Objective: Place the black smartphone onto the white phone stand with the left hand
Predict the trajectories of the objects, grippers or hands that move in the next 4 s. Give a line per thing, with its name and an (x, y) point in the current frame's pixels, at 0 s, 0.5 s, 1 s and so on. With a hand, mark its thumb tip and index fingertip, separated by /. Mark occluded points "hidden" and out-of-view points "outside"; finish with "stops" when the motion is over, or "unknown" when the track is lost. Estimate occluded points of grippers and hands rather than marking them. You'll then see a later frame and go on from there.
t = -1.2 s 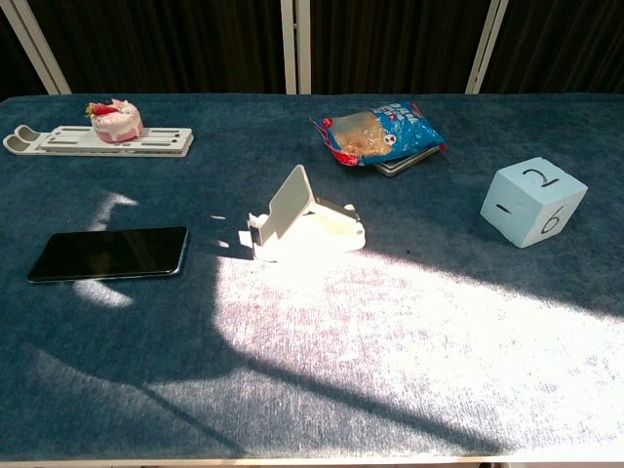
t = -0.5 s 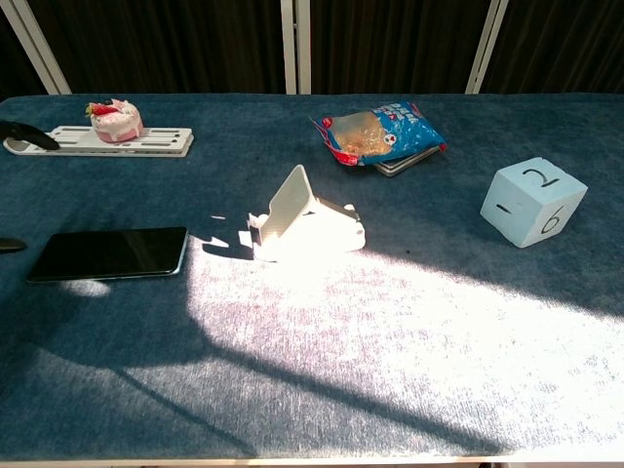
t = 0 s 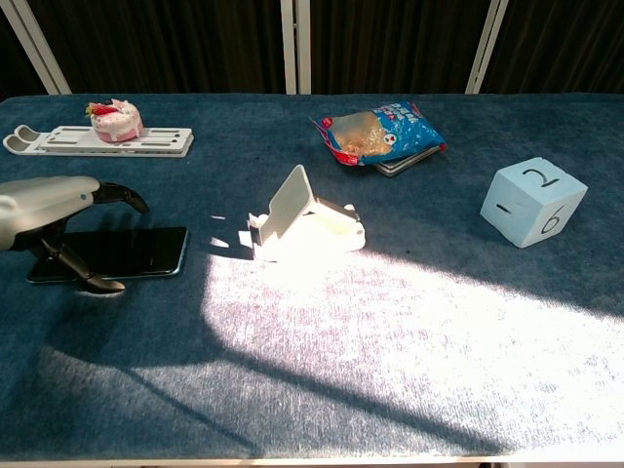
black smartphone: (110, 254) (110, 254) (117, 250) (145, 191) (214, 139) (277, 149) (289, 161) (291, 171) (300, 180)
left robot hand: (124, 288)/(147, 212) (133, 285)/(153, 227) (146, 273)/(157, 219) (169, 199)/(175, 155) (238, 132)/(233, 94) (304, 139)/(285, 97) (317, 153)/(294, 110) (320, 166)/(297, 122) (326, 177)/(288, 105)

